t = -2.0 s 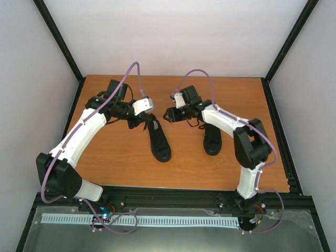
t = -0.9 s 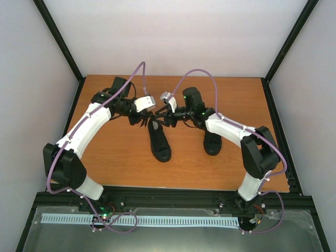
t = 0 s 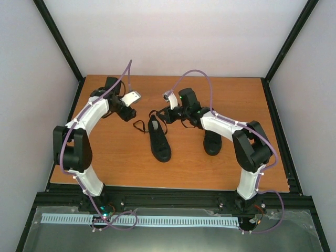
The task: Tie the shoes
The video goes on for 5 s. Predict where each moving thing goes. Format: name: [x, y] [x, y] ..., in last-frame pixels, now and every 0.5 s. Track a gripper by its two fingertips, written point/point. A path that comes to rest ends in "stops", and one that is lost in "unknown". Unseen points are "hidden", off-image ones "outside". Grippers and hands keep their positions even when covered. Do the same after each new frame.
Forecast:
robot's left gripper: [128, 108]/[136, 116] [130, 115]/[138, 120] [135, 123]/[140, 128] [130, 124]/[130, 124] [135, 118]/[135, 118] [149, 112]/[149, 112] [150, 111]/[150, 112] [152, 109]/[152, 109] [149, 108]/[149, 108] [148, 110]/[148, 110] [141, 120]/[148, 126]
robot's right gripper: [157, 114]/[158, 114] [163, 114]/[164, 113] [165, 114]/[166, 114] [167, 111]/[167, 111] [168, 112]/[169, 112] [154, 110]/[154, 110] [148, 125]/[150, 124] [159, 124]/[162, 121] [162, 116]/[168, 109] [153, 110]/[156, 106] [154, 107]/[155, 106]

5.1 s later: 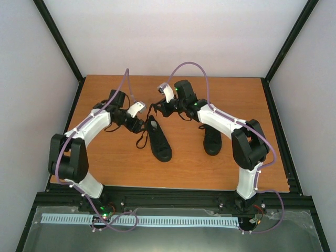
robot's left gripper: [140, 122]/[148, 128] [143, 131]/[150, 135] [148, 131]/[148, 131] [147, 128]/[148, 128] [147, 130]/[147, 130] [149, 129]/[149, 129] [151, 129]/[151, 130] [152, 126]/[152, 126] [151, 126]/[151, 126] [149, 126]/[149, 126] [146, 125]/[146, 125]
robot's right gripper: [154, 106]/[155, 106] [156, 110]/[156, 110] [155, 110]/[155, 110] [151, 112]/[152, 112] [153, 124]/[154, 124] [157, 131]/[158, 130] [163, 127]/[170, 125] [163, 124]/[168, 122] [158, 123]/[162, 121] [157, 127]/[160, 125] [154, 126]/[157, 125]

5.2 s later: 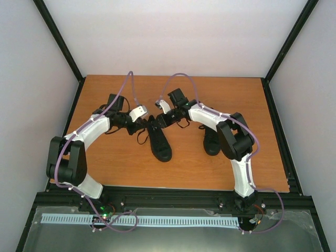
robot's right gripper: [153, 125]/[157, 124] [153, 126]/[156, 125] [153, 129]/[156, 127] [154, 131]/[155, 130] [154, 136]/[155, 136] [154, 134]/[154, 133] [157, 125]/[158, 125] [158, 121]/[159, 121] [158, 119]/[158, 119] [157, 129]/[158, 129] [156, 131]/[156, 130]

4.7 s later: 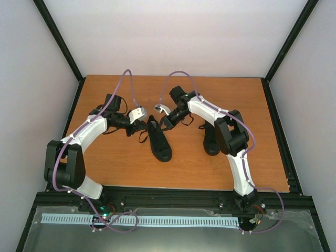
robot's left gripper: [148, 127]/[148, 127] [148, 127]/[148, 127] [148, 127]/[148, 127] [149, 127]/[149, 127] [147, 126]/[147, 126] [144, 118]/[147, 124] [136, 115]/[137, 122] [145, 132]/[144, 141] [148, 131]/[146, 138] [149, 133]/[149, 134] [149, 134]/[149, 135]
robot's right gripper: [158, 131]/[158, 131] [156, 130]/[156, 130] [154, 128]/[154, 128] [153, 134]/[154, 134] [153, 137]/[153, 137] [152, 139]/[153, 138] [153, 140]/[153, 139] [152, 138]/[153, 138] [152, 133]/[153, 133] [153, 133]/[153, 133] [154, 135]/[154, 135]

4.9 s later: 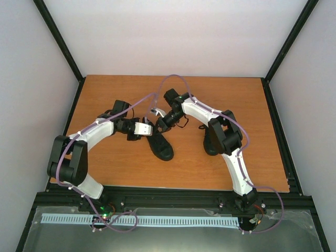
robot's right gripper: [154, 134]/[154, 134] [154, 137]/[154, 137] [153, 139]/[153, 139] [151, 140]/[151, 140] [157, 131]/[157, 131] [155, 129]/[155, 129] [153, 134]/[154, 134] [151, 136]/[151, 136] [151, 141]/[151, 141] [151, 141]/[151, 141] [152, 144]/[154, 143]

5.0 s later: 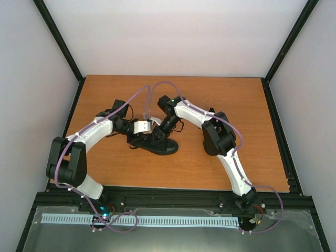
robot's left gripper: [149, 136]/[149, 137] [149, 136]/[149, 137] [148, 134]/[148, 134] [148, 135]/[148, 135] [148, 134]/[148, 134] [148, 135]/[148, 135] [148, 136]/[148, 136] [148, 135]/[148, 135] [147, 132]/[148, 139] [128, 134]/[130, 139] [135, 129]/[137, 133]
robot's right gripper: [153, 144]/[155, 143] [158, 143]/[161, 140] [151, 143]/[154, 138] [148, 140]/[152, 133] [147, 147]/[149, 139] [148, 143]/[150, 137] [149, 140]/[149, 139] [148, 134]/[148, 133] [156, 125]/[156, 124] [163, 123]/[163, 122] [170, 126]/[170, 126]

